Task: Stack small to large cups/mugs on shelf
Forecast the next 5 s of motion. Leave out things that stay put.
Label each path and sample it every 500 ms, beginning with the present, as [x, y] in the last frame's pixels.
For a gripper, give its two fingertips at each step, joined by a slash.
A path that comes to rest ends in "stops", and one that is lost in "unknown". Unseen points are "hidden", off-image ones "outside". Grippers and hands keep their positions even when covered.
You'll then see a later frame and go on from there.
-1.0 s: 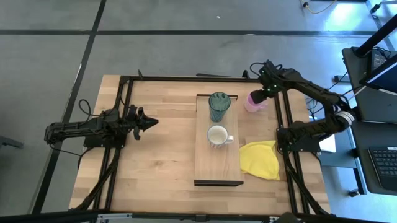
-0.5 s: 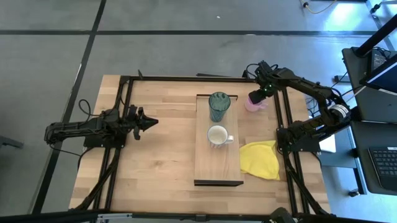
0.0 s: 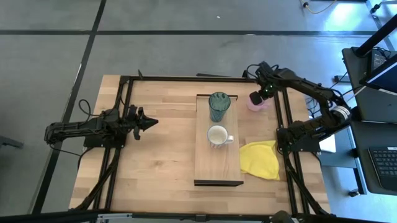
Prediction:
pink mug: [257, 102] [269, 116] [263, 127] [257, 139] [245, 153] [228, 166] [220, 169] stops
robot's right gripper: [262, 98]/[263, 97] [272, 110]/[272, 110] [275, 126]/[275, 126] [269, 133]/[269, 133] [255, 144]/[255, 144] [234, 159]/[235, 159] [228, 162]/[228, 161] [226, 159]/[226, 158] stops

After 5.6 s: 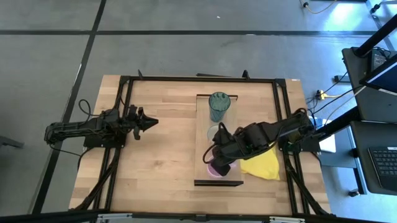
robot's right gripper: [222, 154]/[224, 151] [232, 142]/[233, 138] [227, 155]/[226, 150] [273, 127]/[271, 123] [269, 128]/[267, 125] [252, 128]/[252, 125] stops

